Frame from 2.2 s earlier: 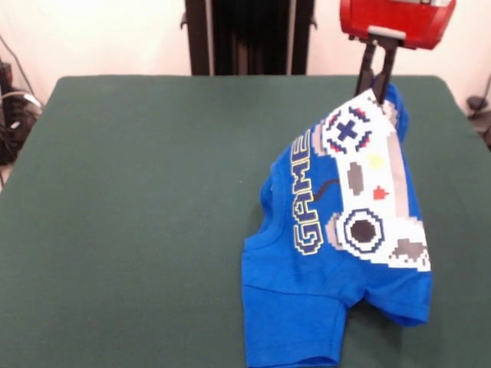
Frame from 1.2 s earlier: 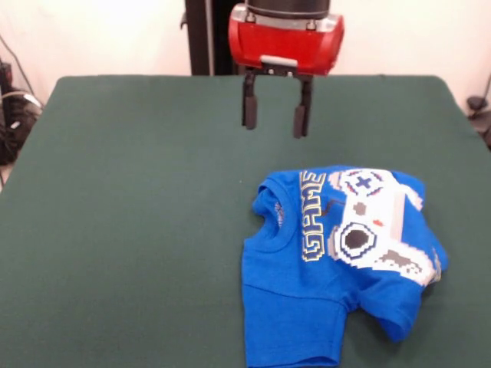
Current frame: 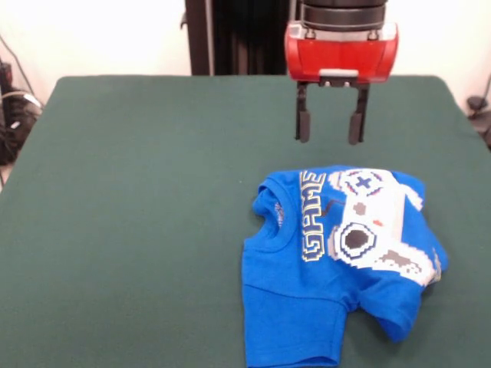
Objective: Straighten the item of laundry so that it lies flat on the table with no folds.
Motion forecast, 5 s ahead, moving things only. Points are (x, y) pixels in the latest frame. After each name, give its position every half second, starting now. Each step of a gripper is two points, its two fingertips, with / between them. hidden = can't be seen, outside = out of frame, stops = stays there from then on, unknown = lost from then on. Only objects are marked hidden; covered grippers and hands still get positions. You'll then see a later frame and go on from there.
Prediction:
gripper: (349, 140)/(311, 138) (352, 144)/(313, 142) (345, 152)/(307, 150) (330, 166)/(294, 163) (317, 185)/(286, 183) (305, 192)/(277, 190) (302, 202)/(275, 201) stops

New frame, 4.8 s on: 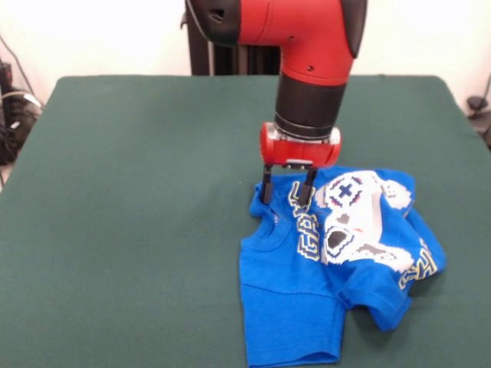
blue printed T-shirt: (331, 255) (331, 255) (331, 256) (330, 255) (330, 253) (286, 250) (158, 215) (77, 171) stops
gripper: (301, 202)/(273, 200) (301, 203)/(273, 201) (287, 206)/(287, 206) (284, 206)/(284, 206) (287, 192)/(287, 192) (234, 173)/(234, 173) (98, 133)/(98, 133) (36, 70)/(36, 70) (51, 64)/(32, 54) (66, 71)/(46, 62) (83, 75)/(61, 67)

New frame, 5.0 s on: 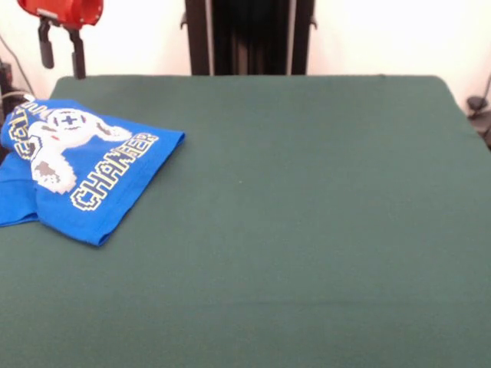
gripper: (90, 76)/(67, 68) (134, 83)/(108, 76) (183, 96)/(155, 91) (214, 124)/(187, 120) (226, 152)/(202, 149) (206, 155)/(183, 152) (163, 145)/(141, 140) (165, 138)/(142, 133) (198, 136)/(173, 132) (211, 142)/(187, 139) (208, 144)/(184, 141)

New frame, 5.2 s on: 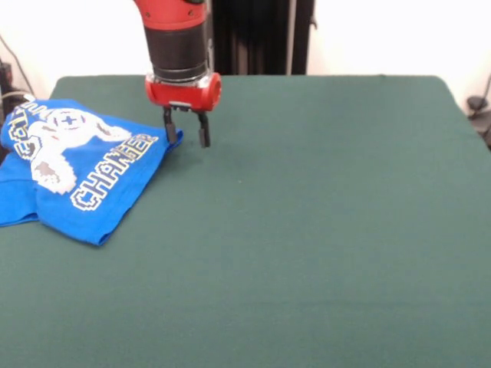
gripper: (206, 143)/(183, 140) (192, 140)/(169, 135) (189, 144)/(167, 140) (191, 149)/(168, 145) (173, 147)/(173, 147) (173, 147)/(173, 147) (185, 149)/(171, 147) (189, 150)/(167, 146) (187, 149)/(165, 145) (176, 149)/(155, 146) (157, 146)/(157, 146)

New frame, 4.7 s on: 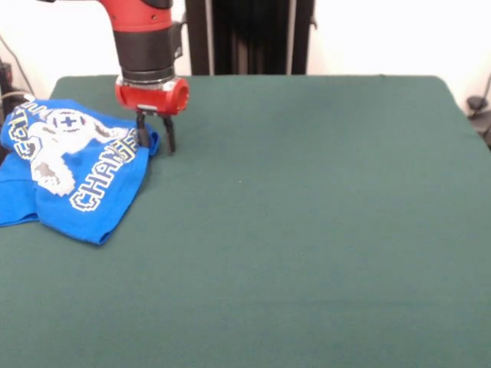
blue printed T-shirt: (73, 168) (72, 168) (74, 167) (90, 164) (132, 158) (176, 153) (208, 151) (232, 152) (243, 149) stops
gripper: (173, 149)/(156, 146) (157, 146)/(157, 146) (158, 145)/(158, 145) (188, 127)/(188, 127) (250, 95)/(250, 95) (309, 79)/(309, 79) (340, 81)/(340, 81) (362, 87)/(362, 87) (372, 87)/(372, 87) (382, 78)/(376, 77) (372, 84)/(346, 80)

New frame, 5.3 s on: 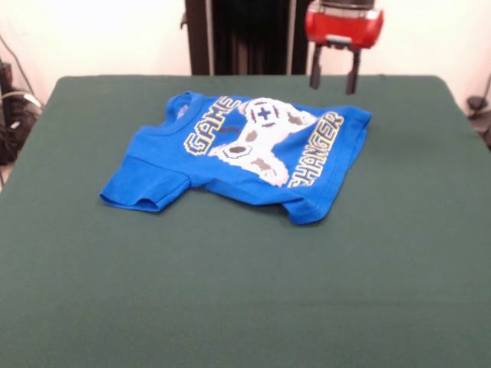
gripper: (347, 91)/(321, 87) (298, 113)/(273, 107) (287, 144)/(261, 136) (291, 143)/(264, 135) (291, 145)/(263, 136) (294, 163)/(264, 154) (324, 183)/(293, 175) (344, 202)/(314, 194) (326, 211)/(298, 202) (320, 213)/(298, 207) (309, 213)/(309, 213)

